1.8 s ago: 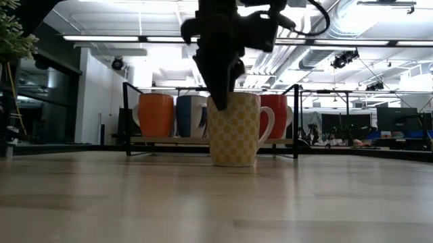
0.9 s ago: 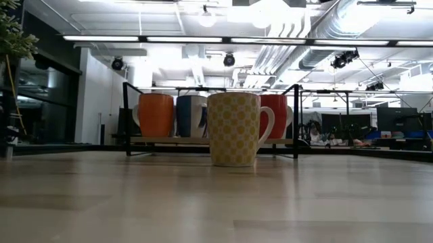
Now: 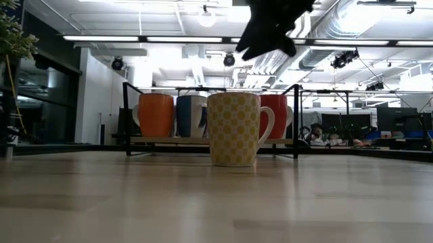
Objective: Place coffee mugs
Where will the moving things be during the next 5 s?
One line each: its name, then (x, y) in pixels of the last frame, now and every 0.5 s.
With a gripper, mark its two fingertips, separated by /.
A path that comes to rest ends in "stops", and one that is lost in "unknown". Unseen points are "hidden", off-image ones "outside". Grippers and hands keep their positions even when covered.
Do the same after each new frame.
yellow polka-dot mug: (236, 129) (236, 129) (236, 129) (236, 129) (237, 129) (238, 129) (235, 106) (231, 67) (234, 74) (235, 80) (228, 78)
robot's left gripper: outside outside outside outside outside outside outside outside (107, 1)/outside (98, 21)/(87, 18) (92, 12)/(78, 11)
robot's right gripper: (240, 51)/(244, 58) (237, 83)/(241, 87) (233, 89)/(235, 92) (235, 95)/(236, 98) (237, 123)/(238, 124) (239, 130)/(239, 130) (240, 113)/(240, 113) (236, 73)/(236, 73) (247, 81)/(247, 81) (245, 84)/(245, 84) (240, 83)/(240, 83)

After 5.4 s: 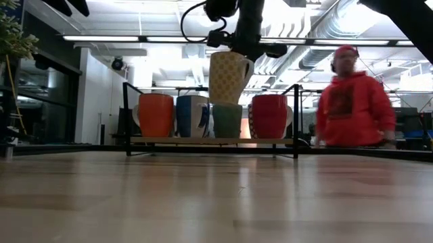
yellow polka-dot mug: (229, 78) (230, 77) (233, 80) (227, 97) (228, 102) (229, 106) (230, 109) (229, 111) (230, 113) stops
robot's right gripper: (242, 82)/(242, 82) (246, 80)/(246, 80) (248, 83)/(248, 83) (242, 98)/(242, 98) (242, 101)/(242, 101) (241, 106)/(241, 106) (242, 107)/(242, 107) (241, 110)/(241, 110) (242, 110)/(242, 110) (240, 110)/(244, 110) (237, 108)/(242, 108)

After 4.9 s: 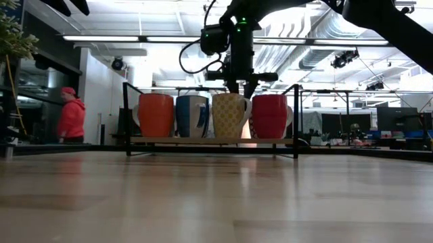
robot's right gripper: (239, 110)/(244, 110) (236, 96)/(241, 96) (230, 95)/(235, 96) (222, 94)/(223, 94) (230, 100)/(230, 100) (237, 101)/(237, 101) (237, 101)/(238, 101) (231, 100)/(231, 100) (228, 104)/(228, 104) (232, 106)/(233, 106) (236, 106)/(236, 107)

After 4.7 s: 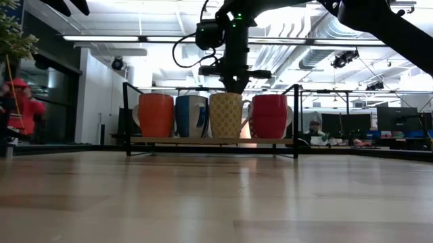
robot's right gripper: (234, 107)/(234, 107) (236, 106)/(236, 106) (239, 106)/(239, 106) (239, 106)/(239, 106) (230, 106)/(230, 106) (225, 113)/(226, 113) (230, 114)/(230, 114) (233, 114)/(233, 114) (234, 114)/(234, 114) (233, 114)/(233, 114) (229, 101)/(229, 101)

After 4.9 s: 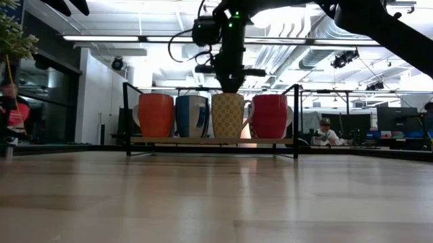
robot's right gripper: (229, 105)/(229, 105) (228, 74)/(228, 74) (233, 32)/(233, 32) (244, 88)/(244, 88) (310, 71)/(310, 72) (360, 58)/(360, 58) (356, 47)/(355, 47) (344, 59)/(344, 59) stops

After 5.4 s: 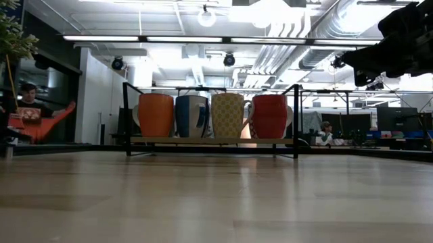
robot's left gripper: outside outside outside outside (109, 28)/(99, 14) (110, 30)/(102, 17) stops

